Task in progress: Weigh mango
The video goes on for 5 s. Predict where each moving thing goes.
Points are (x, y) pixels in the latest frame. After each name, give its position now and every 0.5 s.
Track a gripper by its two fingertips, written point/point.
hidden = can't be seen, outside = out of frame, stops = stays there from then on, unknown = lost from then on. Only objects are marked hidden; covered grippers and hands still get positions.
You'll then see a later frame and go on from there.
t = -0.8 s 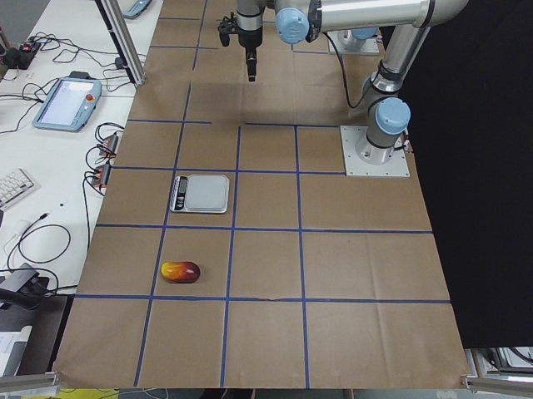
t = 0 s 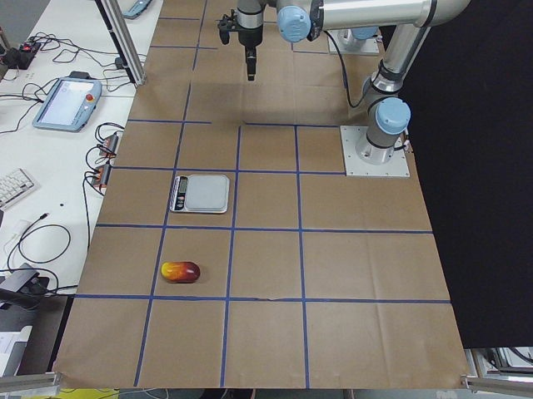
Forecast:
red and yellow mango: (181, 272) (181, 272) (181, 272) (181, 272) (181, 272) (181, 272) (181, 272) (181, 272) (181, 272) (180, 267) (180, 249)
robot gripper: (251, 80)/(251, 68) (252, 80)/(252, 69) (252, 81)/(253, 70) (249, 94)/(250, 83) (237, 147)/(236, 133) (222, 196)/(221, 180) (200, 237)/(200, 219) (177, 278)/(179, 257) (174, 288)/(176, 267) (173, 284)/(176, 263) (174, 263)/(176, 244)

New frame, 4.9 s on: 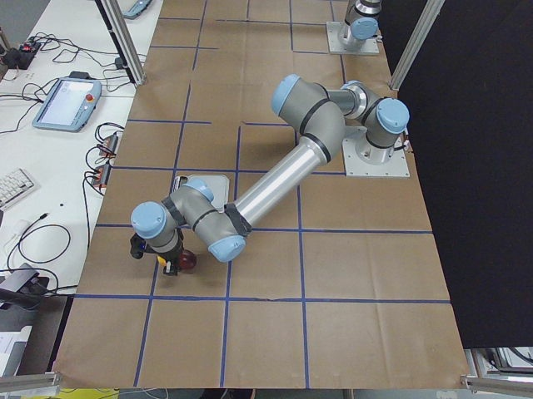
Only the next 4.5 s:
red and yellow mango: (177, 259) (187, 220) (196, 184) stops
robot gripper: (171, 274)/(173, 255) (181, 233)/(183, 216) (192, 194)/(193, 179) (193, 191)/(194, 176) (192, 189)/(193, 174) (191, 187)/(192, 171) (212, 127)/(212, 114) (228, 86)/(228, 75) (234, 83)/(234, 72) (240, 80)/(240, 69)

